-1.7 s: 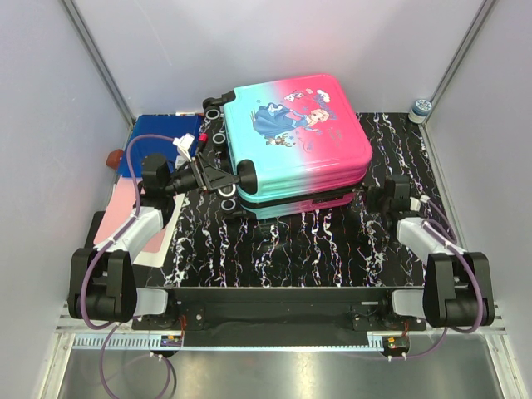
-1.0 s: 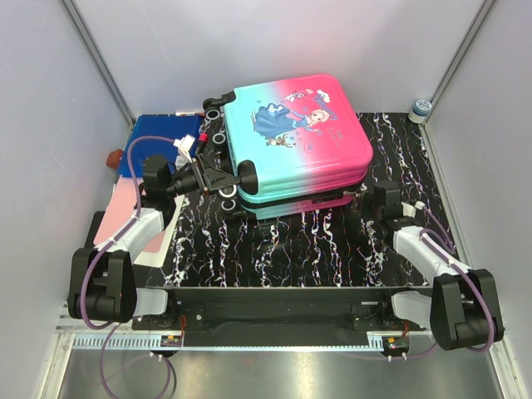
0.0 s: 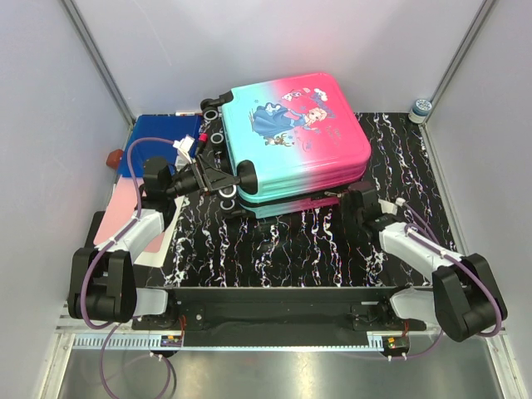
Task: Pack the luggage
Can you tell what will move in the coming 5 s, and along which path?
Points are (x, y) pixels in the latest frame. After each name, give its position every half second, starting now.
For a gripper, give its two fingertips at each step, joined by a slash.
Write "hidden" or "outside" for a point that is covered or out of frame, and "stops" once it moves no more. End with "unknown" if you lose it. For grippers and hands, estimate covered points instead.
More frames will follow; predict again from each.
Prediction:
robot's left gripper: (235, 182)/(238, 179) (235, 181)/(238, 178) (234, 180)/(237, 177) (234, 181)/(237, 177) (234, 181)/(237, 178) (234, 182)/(237, 178) (232, 183)/(235, 178) (231, 182)/(235, 177) (241, 189)/(245, 185) (263, 204)/(270, 203) (294, 212)/(302, 213)
robot's right gripper: (338, 195)/(338, 195) (328, 193)/(328, 193) (325, 192)/(325, 192) (297, 198)/(297, 198) (280, 201)/(280, 201) (269, 204)/(269, 204) (262, 207)/(262, 207) (253, 209)/(253, 209) (252, 222)/(259, 236) (291, 212)/(305, 223) (307, 211)/(330, 220)

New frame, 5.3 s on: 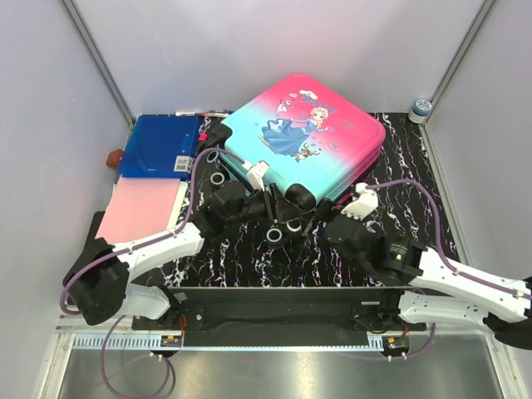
pink and teal suitcase: (299, 152) (300, 152) (300, 152) (300, 152) (300, 152) (299, 153) (298, 153) (294, 150) (288, 148) stops
robot's left gripper: (297, 212)/(305, 212) (302, 213)/(307, 209) (302, 213)/(306, 207) (302, 213)/(306, 206) (299, 214)/(306, 204) (263, 192)/(270, 187) (245, 225)/(261, 227) (249, 239)/(266, 246) (252, 228)/(274, 234) (263, 233)/(286, 238) (267, 227)/(290, 229)
robot's right gripper: (302, 216)/(327, 223) (280, 227)/(303, 228) (284, 221)/(307, 221) (282, 220)/(302, 218) (285, 216)/(305, 214) (287, 216)/(306, 214) (287, 215)/(308, 212) (269, 211)/(289, 209) (251, 208)/(271, 206) stops

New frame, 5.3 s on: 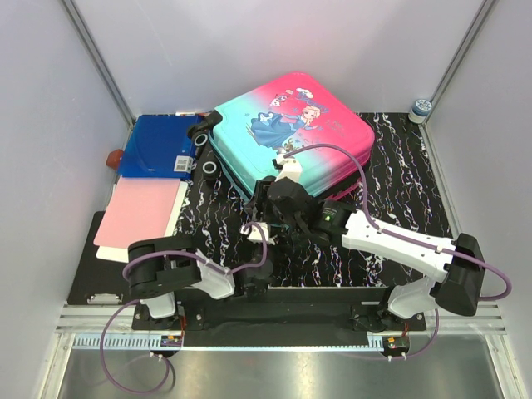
robot's left gripper: (267, 225)/(290, 226) (270, 223)/(283, 224) (277, 225)/(279, 226) (272, 229)/(274, 229) (266, 230)/(267, 230) (252, 226)/(253, 226) (250, 224)/(251, 224) (259, 227)/(274, 230) (266, 226)/(281, 231) (269, 223)/(284, 227) (272, 222)/(282, 225)
robot's right gripper: (248, 205)/(266, 205) (248, 205)/(267, 205) (250, 205)/(268, 204) (252, 205)/(270, 205) (255, 204)/(271, 207) (258, 204)/(274, 208) (263, 204)/(279, 208) stops

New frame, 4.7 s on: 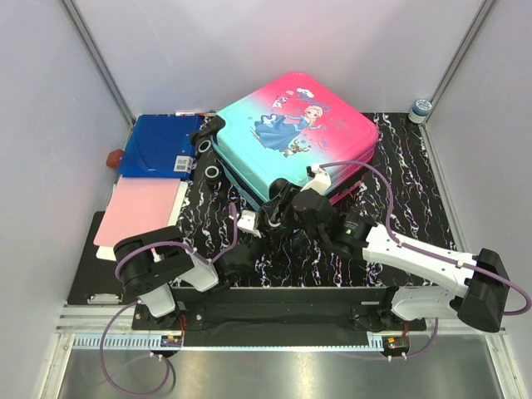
robot's left gripper: (269, 223)/(283, 227) (274, 223)/(281, 225) (278, 224)/(279, 224) (276, 223)/(277, 223) (263, 214)/(263, 214) (253, 205)/(254, 205) (246, 200)/(246, 200) stops
robot's right gripper: (266, 204)/(280, 208) (266, 204)/(281, 208) (267, 204)/(281, 208) (269, 204)/(282, 208) (275, 205)/(289, 209) (282, 205)/(295, 209) (299, 202)/(312, 206) (331, 190)/(331, 190) (290, 207)/(306, 210) (282, 211)/(307, 221) (274, 201)/(299, 214)

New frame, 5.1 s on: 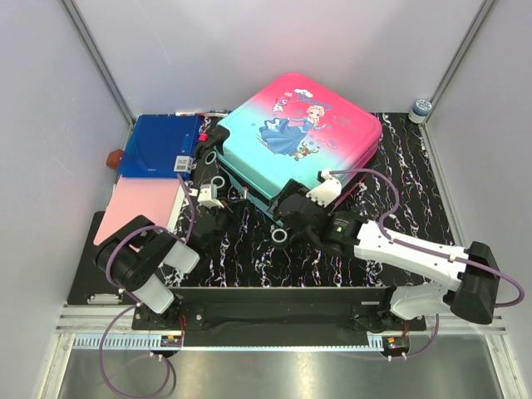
pink and teal suitcase: (297, 150) (297, 150) (297, 150) (297, 150) (295, 150) (294, 150) (292, 149) (291, 149) (294, 151) (300, 154) (307, 158)
robot's left gripper: (244, 199)/(245, 199) (244, 199)/(245, 199) (243, 200)/(243, 200) (240, 199)/(240, 199) (239, 199)/(239, 199) (239, 199)/(239, 199) (235, 197)/(235, 197) (235, 198)/(235, 197) (234, 198)/(235, 198) (225, 204)/(226, 204) (229, 210)/(230, 210)
robot's right gripper: (273, 200)/(298, 214) (274, 207)/(292, 215) (284, 201)/(301, 211) (316, 204)/(316, 204) (300, 206)/(328, 215) (271, 205)/(297, 209) (268, 211)/(294, 225) (264, 209)/(289, 227) (268, 212)/(284, 224) (291, 215)/(306, 230) (322, 219)/(340, 234)

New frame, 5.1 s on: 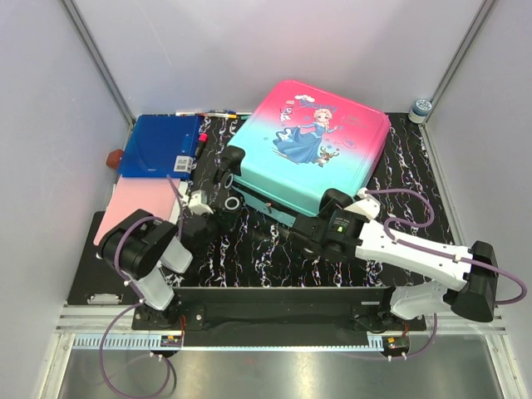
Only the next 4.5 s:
robot's left gripper: (233, 213)/(237, 212) (261, 216)/(278, 219) (268, 212)/(286, 217) (274, 206)/(287, 211) (278, 206)/(284, 208) (280, 205)/(284, 206) (279, 205)/(281, 206) (271, 205)/(272, 205) (264, 204)/(264, 204) (252, 201)/(253, 201)
robot's right gripper: (323, 219)/(341, 234) (333, 221)/(351, 235) stops

